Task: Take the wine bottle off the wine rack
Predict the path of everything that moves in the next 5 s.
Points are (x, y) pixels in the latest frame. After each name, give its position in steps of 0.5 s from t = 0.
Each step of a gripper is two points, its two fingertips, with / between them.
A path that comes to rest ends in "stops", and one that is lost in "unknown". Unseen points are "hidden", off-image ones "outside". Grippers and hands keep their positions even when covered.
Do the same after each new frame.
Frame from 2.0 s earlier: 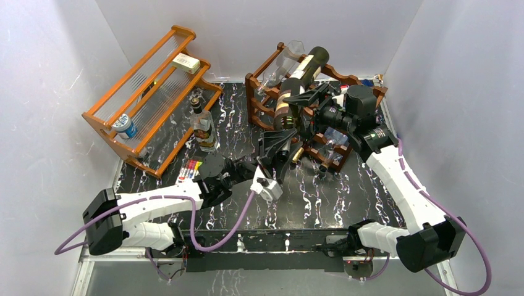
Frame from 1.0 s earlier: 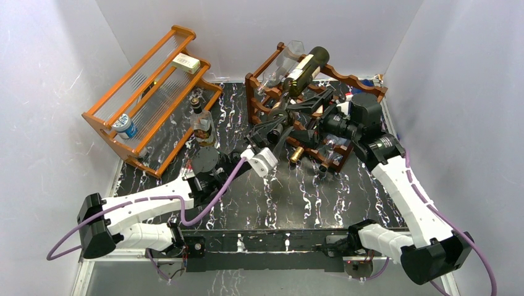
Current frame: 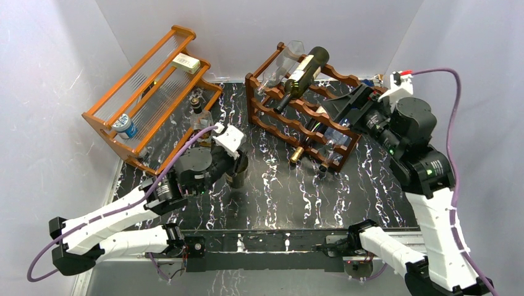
dark wine bottle with tan label: (236, 166) (227, 136) (231, 111) (221, 103) (217, 105) (213, 104) stops
robot's left gripper: (242, 143)/(248, 147) (228, 105)/(235, 106) (228, 82)/(234, 83) (214, 75)/(220, 75) (210, 82)/(215, 82) (196, 78)/(217, 77) (189, 66)/(215, 63) (217, 101)/(240, 110) (230, 120)/(250, 134) stops
robot's right gripper: (324, 102)/(343, 110) (337, 105)/(360, 111) (338, 107)/(361, 113) (340, 108)/(364, 114) (339, 108)/(363, 114) (338, 108)/(362, 114) (336, 109)/(360, 114) (329, 114)/(354, 120) (310, 90)/(333, 99) (321, 64)/(332, 83) (305, 65)/(313, 83)

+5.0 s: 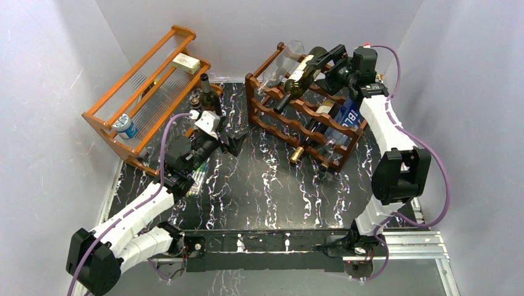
green wine bottle with white label: (303, 76) (303, 76) (304, 78) (311, 85) (309, 91) (293, 94) (278, 98) (267, 101) (262, 104) (245, 116) (227, 150)
robot's left gripper: (227, 118)/(248, 132) (228, 118)/(249, 132) (229, 119)/(250, 133) (230, 120)/(251, 134) (249, 133)/(265, 156) (261, 110)/(277, 139) (272, 112)/(284, 136) (272, 110)/(283, 133) (272, 113)/(276, 119) (261, 105)/(266, 112) (237, 109)/(243, 114)
robot's right gripper: (307, 63)/(316, 81) (298, 68)/(306, 84) (301, 67)/(306, 83) (315, 58)/(318, 74) (314, 75)/(316, 93) (284, 89)/(287, 109) (271, 89)/(272, 111) (267, 88)/(266, 111) (266, 91)/(264, 114) (270, 91)/(267, 117) (290, 86)/(286, 108)

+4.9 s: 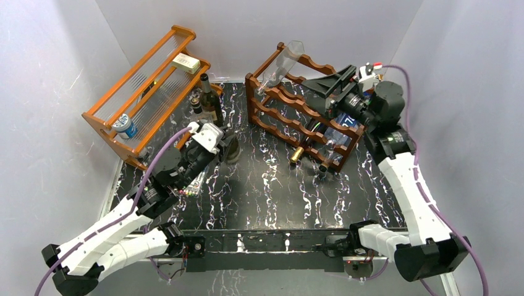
green wine bottle with white label: (228, 148) (224, 158) (228, 134) (233, 121) (234, 112) stops
robot's left gripper: (230, 128)/(235, 133) (228, 132)/(234, 135) (227, 103)/(233, 104) (230, 91)/(236, 92) (228, 84)/(234, 84) (228, 87)/(234, 87) (216, 83)/(241, 84) (193, 93)/(219, 97) (208, 120)/(231, 127) (199, 119)/(224, 125) (192, 119)/(218, 123)
robot's right gripper: (303, 82)/(306, 99) (339, 100)/(357, 103) (344, 106)/(365, 109) (347, 107)/(369, 110) (349, 109)/(372, 112) (349, 109)/(373, 112) (347, 108)/(370, 111) (340, 112)/(363, 116) (317, 101)/(337, 108) (295, 72)/(309, 86) (280, 66)/(290, 83)

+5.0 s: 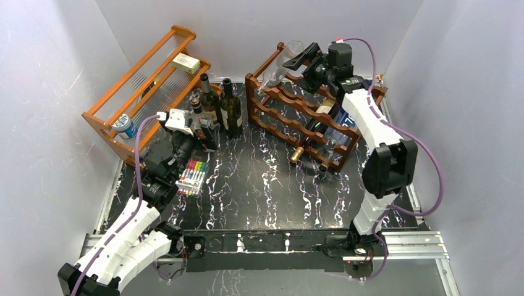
clear glass bottle: (282, 66) (281, 65) (281, 65) (279, 63) (296, 60) (305, 75) (306, 97) (305, 97) (304, 99) (302, 102) (301, 107)
robot's left gripper: (193, 119)/(219, 123) (192, 119)/(218, 123) (193, 120)/(219, 125) (195, 121)/(221, 126) (200, 123)/(225, 128) (214, 128)/(236, 135) (242, 140)/(259, 158) (267, 114)/(282, 139) (289, 105)/(303, 128) (304, 110)/(313, 126) (305, 108)/(310, 116)
robot's right gripper: (284, 65)/(295, 82) (278, 62)/(286, 79) (276, 59)/(280, 72) (275, 57)/(279, 70) (293, 52)/(295, 66) (304, 71)/(306, 84) (301, 93)/(302, 105) (303, 86)/(300, 100) (303, 86)/(298, 102) (303, 86)/(298, 104) (305, 90)/(298, 108)

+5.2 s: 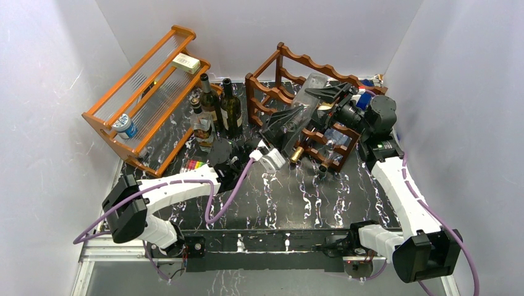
clear glass bottle: (300, 109) (287, 105) (262, 97) (242, 112) (232, 146) (229, 146) (227, 136) stops
robot's left gripper: (305, 108)/(310, 116) (298, 102)/(304, 109) (263, 88)/(272, 94) (237, 100)/(245, 105) (236, 133)/(243, 137) (225, 122)/(232, 124) (225, 110)/(232, 112) (222, 115)/(229, 117) (210, 112)/(234, 118) (203, 106)/(230, 113) (211, 108)/(237, 119)
robot's right gripper: (305, 90)/(298, 108) (308, 89)/(299, 113) (311, 93)/(304, 117) (311, 92)/(308, 113) (307, 106)/(315, 118) (328, 112)/(348, 116) (330, 111)/(351, 116) (328, 109)/(348, 116) (326, 108)/(345, 117) (330, 112)/(351, 119) (352, 105)/(378, 115)

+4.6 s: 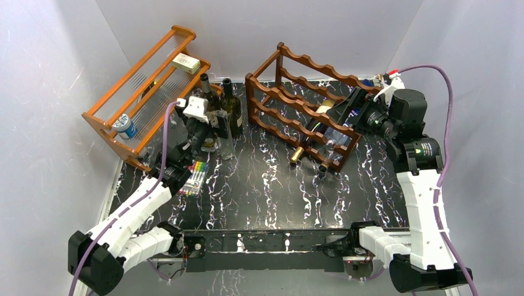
robot's left gripper: (204, 107)/(230, 113) (211, 108)/(236, 118) (211, 108)/(236, 119) (216, 109)/(240, 122) (217, 110)/(241, 123) (219, 111)/(243, 124) (232, 115)/(254, 132) (252, 128)/(270, 148) (269, 142)/(283, 165) (300, 162)/(312, 181) (319, 151)/(329, 163)
robot's right gripper: (328, 111)/(348, 118) (348, 107)/(374, 117) (347, 92)/(373, 102) (343, 95)/(368, 103) (345, 100)/(367, 107) (346, 104)/(363, 111) (345, 102)/(361, 110) stops

